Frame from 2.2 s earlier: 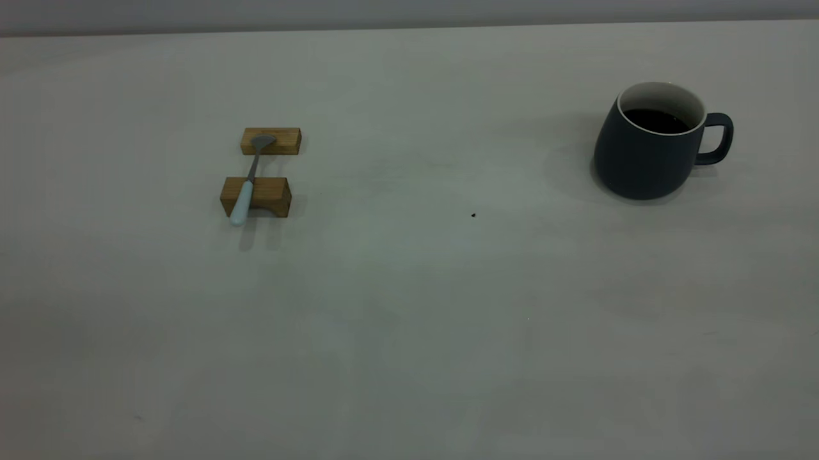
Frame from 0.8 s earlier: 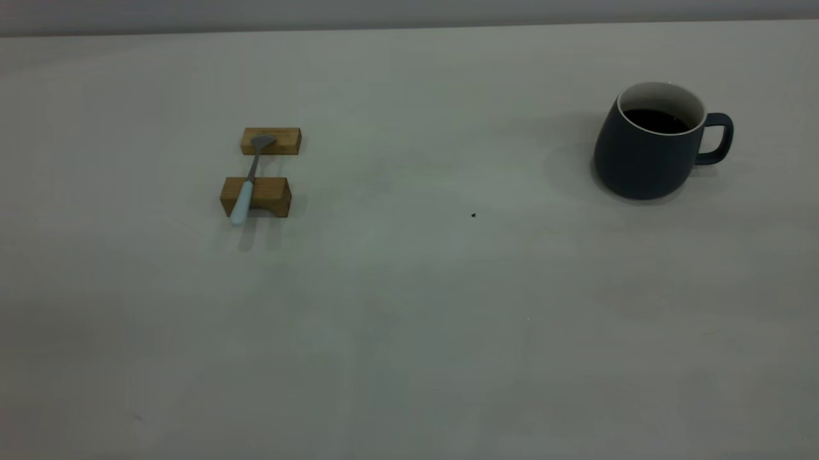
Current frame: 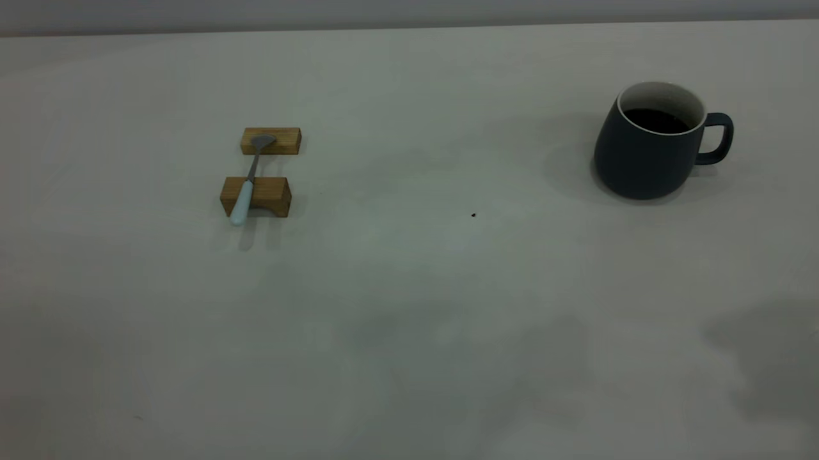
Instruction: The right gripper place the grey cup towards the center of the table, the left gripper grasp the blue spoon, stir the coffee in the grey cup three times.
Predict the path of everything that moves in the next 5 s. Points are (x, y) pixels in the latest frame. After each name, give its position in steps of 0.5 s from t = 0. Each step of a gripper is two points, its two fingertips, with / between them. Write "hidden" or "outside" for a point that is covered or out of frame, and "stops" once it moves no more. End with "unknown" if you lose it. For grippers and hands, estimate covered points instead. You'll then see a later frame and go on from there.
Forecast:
dark grey cup of coffee: (657, 141) (657, 141) (657, 141) (657, 141) (657, 142) (642, 140) (573, 146) (491, 155) (438, 158) (431, 157) (427, 157)
robot's right gripper: outside (795, 87)/outside (745, 123)/(751, 76) (726, 155)/(730, 112) (718, 160)/(720, 133) (700, 144)/(702, 126) (643, 154)/(645, 138) (554, 159)/(555, 144) (492, 164)/(494, 149) stops

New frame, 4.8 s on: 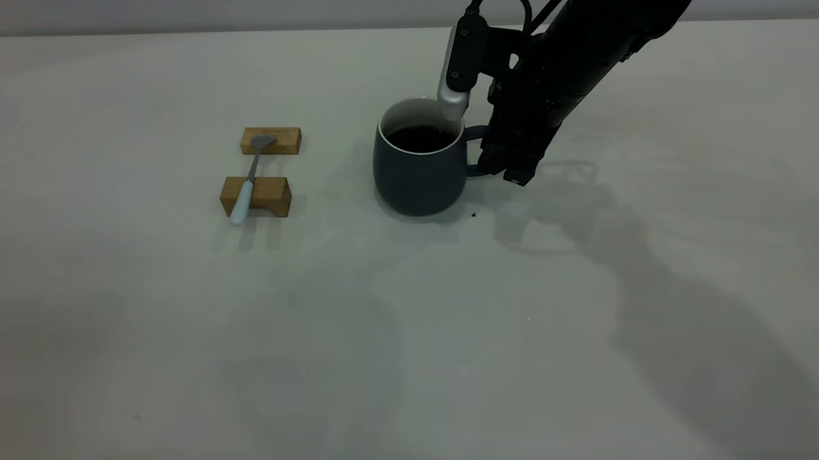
robot's right gripper: (491, 165)/(494, 148) (491, 165)/(494, 145) (496, 166)/(502, 137) (540, 136)/(552, 112) outside outside outside outside outside outside outside

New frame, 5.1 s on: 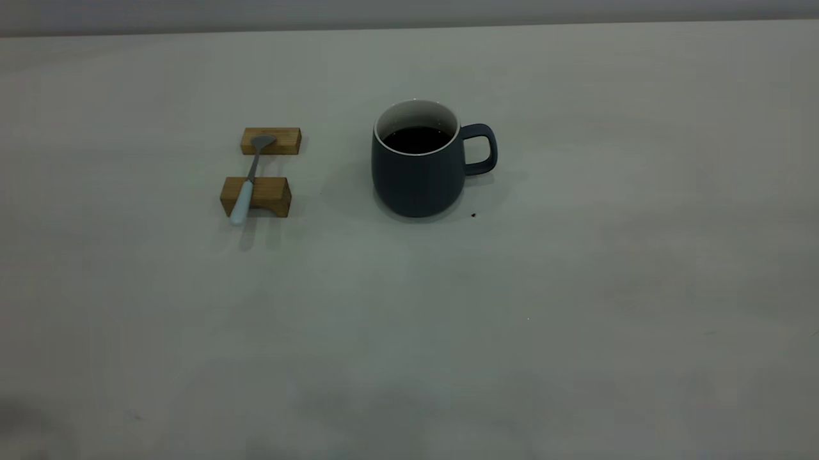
robot's left gripper: outside outside/(37, 125) (159, 181)/(219, 178) (201, 201)/(257, 198) (212, 217)/(266, 214) (232, 223)/(283, 221) (243, 225)/(272, 224) (242, 187)/(253, 186) (262, 62)/(274, 57) outside outside

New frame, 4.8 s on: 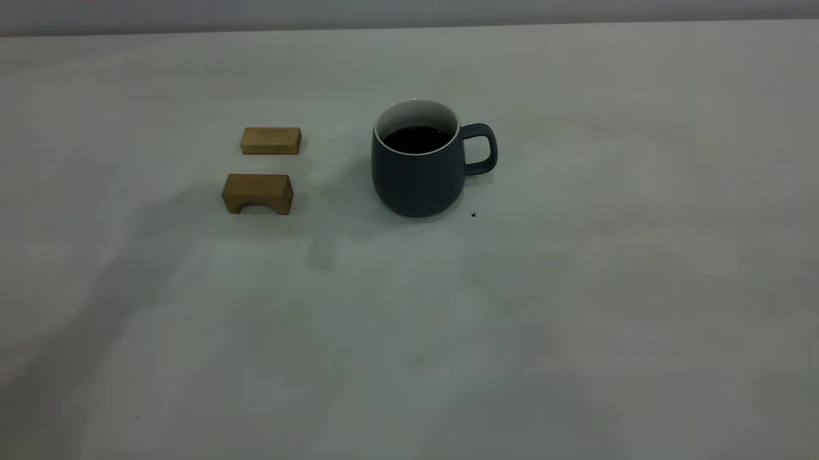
blue-handled spoon: hidden hidden (415, 45) (416, 69) (411, 85) (443, 109) (438, 115) (423, 116) (418, 122) (418, 126) (422, 129)
robot's left gripper: outside outside outside (473, 50)/(470, 45) (446, 64)/(443, 59) (498, 81)/(495, 75) (493, 84)/(490, 78) (475, 64)/(473, 59) (490, 103)/(488, 97) (462, 79)/(459, 74) (493, 103)/(492, 98)

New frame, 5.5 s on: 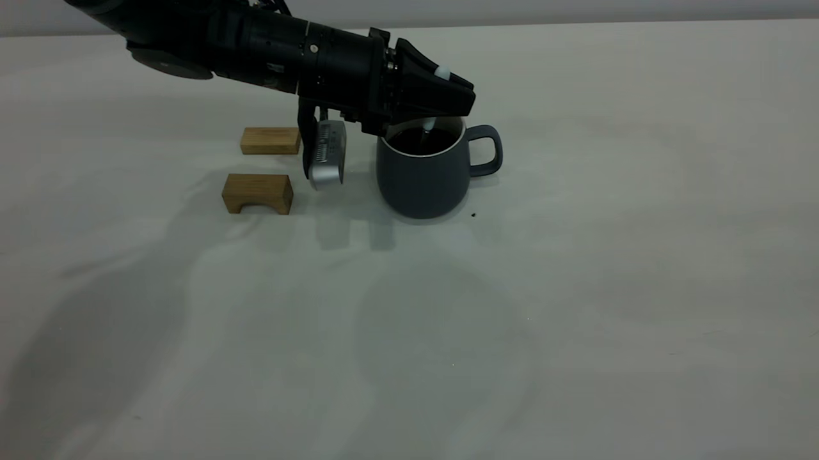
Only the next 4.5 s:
blue-handled spoon: (426, 132) (416, 126) (429, 125) (442, 123) stops
robot's left gripper: (468, 103)/(467, 97) (458, 94)/(457, 88) (464, 77)/(458, 54) outside outside outside outside outside outside outside

